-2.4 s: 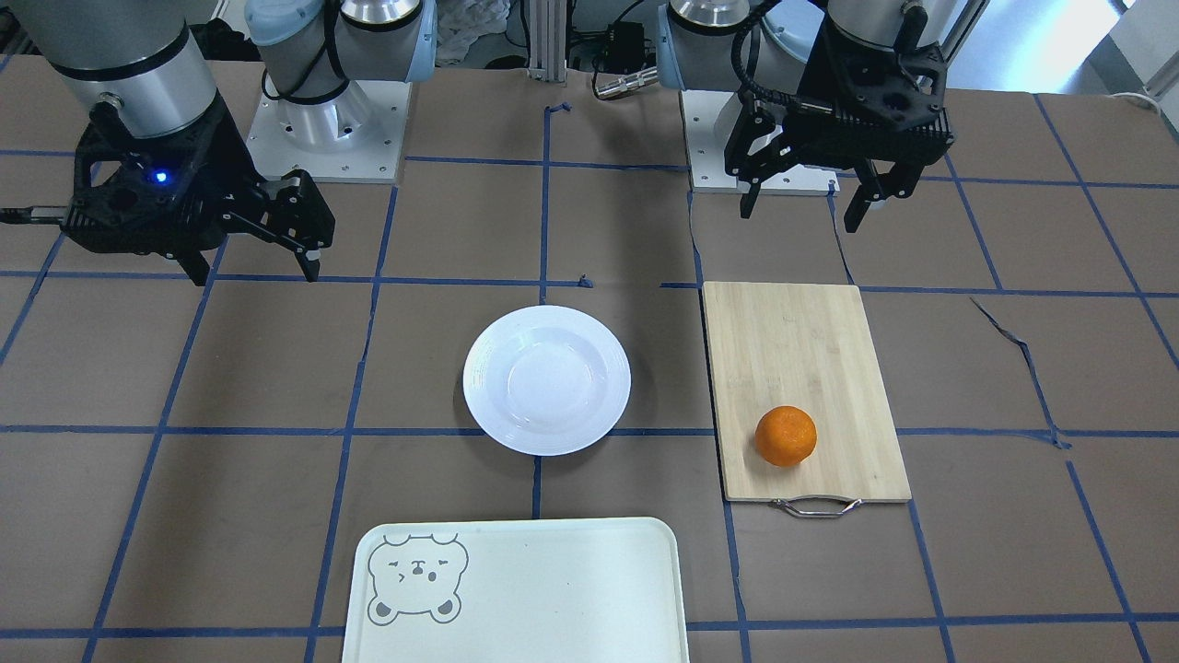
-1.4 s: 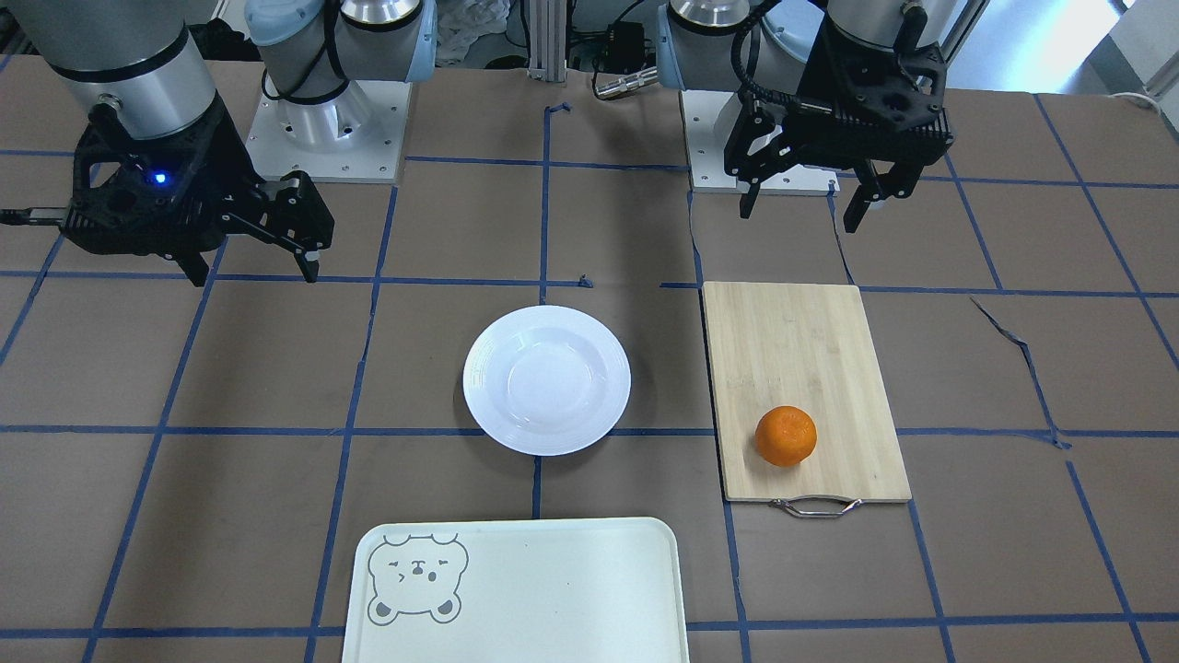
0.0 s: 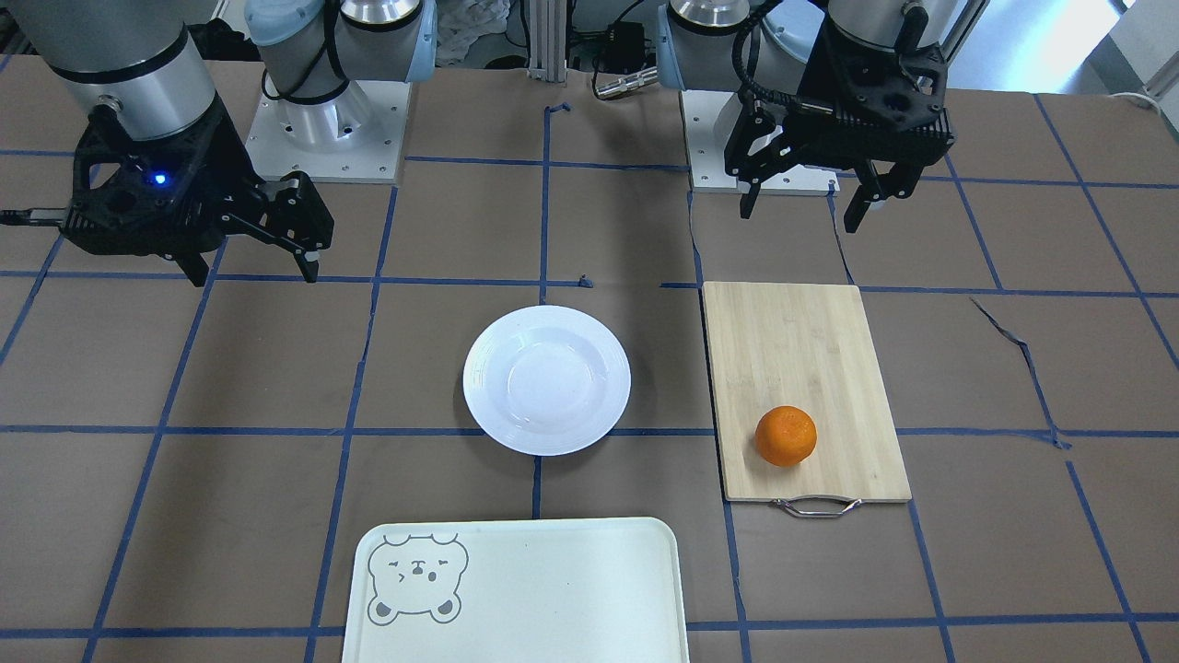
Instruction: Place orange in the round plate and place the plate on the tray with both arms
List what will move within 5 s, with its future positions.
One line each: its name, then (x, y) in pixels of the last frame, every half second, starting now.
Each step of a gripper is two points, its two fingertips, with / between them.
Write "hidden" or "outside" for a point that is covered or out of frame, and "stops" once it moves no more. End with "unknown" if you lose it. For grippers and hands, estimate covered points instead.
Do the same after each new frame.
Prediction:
robot's left gripper: (847, 225)/(751, 214) (851, 223)/(755, 213) (851, 223)/(756, 213) (851, 224)/(755, 214) (851, 225)/(755, 214) (845, 259)/(756, 250) (832, 319)/(755, 315) (824, 362)/(755, 361) (827, 401)/(761, 405) (821, 418)/(757, 425) (814, 436)/(759, 443)

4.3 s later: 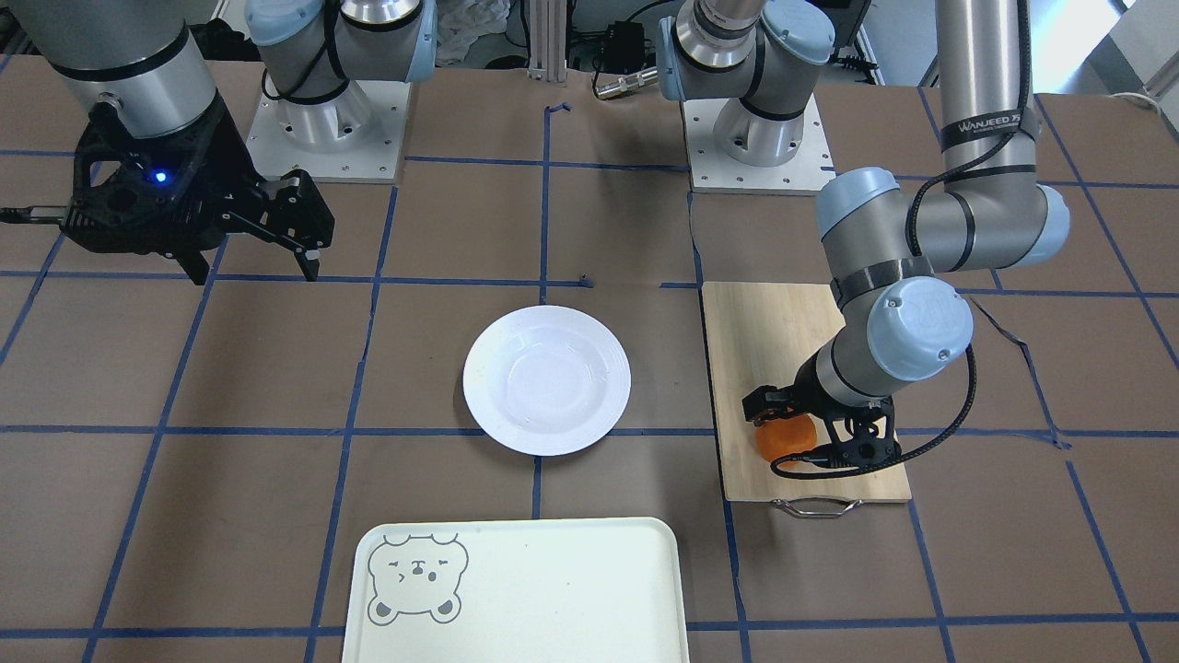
orange fruit: (785, 436) (771, 437) (758, 438) (736, 434) (665, 406) (594, 379) (564, 366) stops
robot's left gripper: (824, 409)/(759, 415) (819, 430)/(755, 438) (810, 442)/(762, 448) (743, 426)/(692, 433) (603, 374)/(552, 377) (587, 363)/(537, 366) (625, 376)/(555, 380) (775, 351)/(690, 356) (825, 234)/(737, 240) stops
robot's right gripper: (310, 274)/(209, 277) (310, 273)/(209, 277) (311, 273)/(209, 277) (310, 273)/(209, 277) (306, 276)/(205, 279) (310, 286)/(211, 290) (323, 293)/(231, 294) (380, 320)/(304, 312) (450, 374)/(387, 370) (511, 382)/(460, 388) (516, 382)/(467, 388)

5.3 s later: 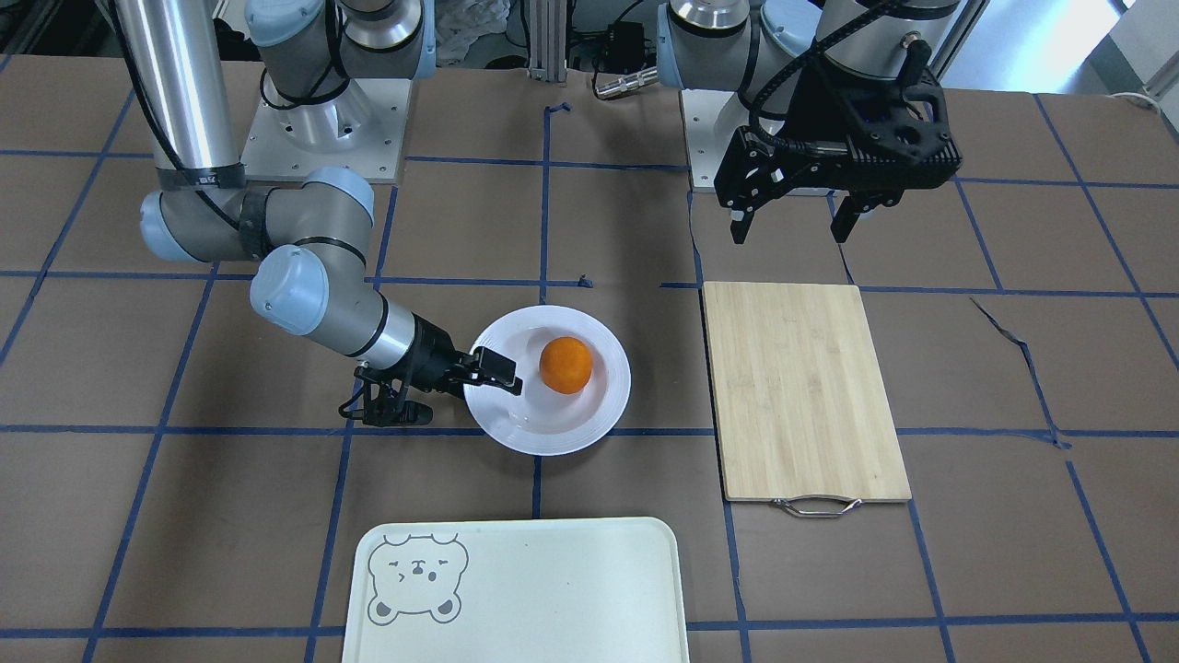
orange fruit: (566, 365) (564, 386) (562, 407) (537, 474) (503, 559) (483, 624) (483, 661) (536, 645) (543, 635) (543, 627) (539, 623)
white round plate: (545, 379) (548, 384) (550, 389) (535, 446) (512, 524) (500, 586) (501, 624) stops
robot's right gripper: (520, 388)/(471, 392) (528, 387)/(495, 390) (509, 390)/(504, 391) (487, 403)/(482, 404) (455, 475)/(451, 475) (442, 608)/(437, 607) (445, 627)/(440, 626) (428, 652)/(393, 643) (335, 634)/(256, 626) (268, 474)/(168, 470) (270, 336)/(167, 334)

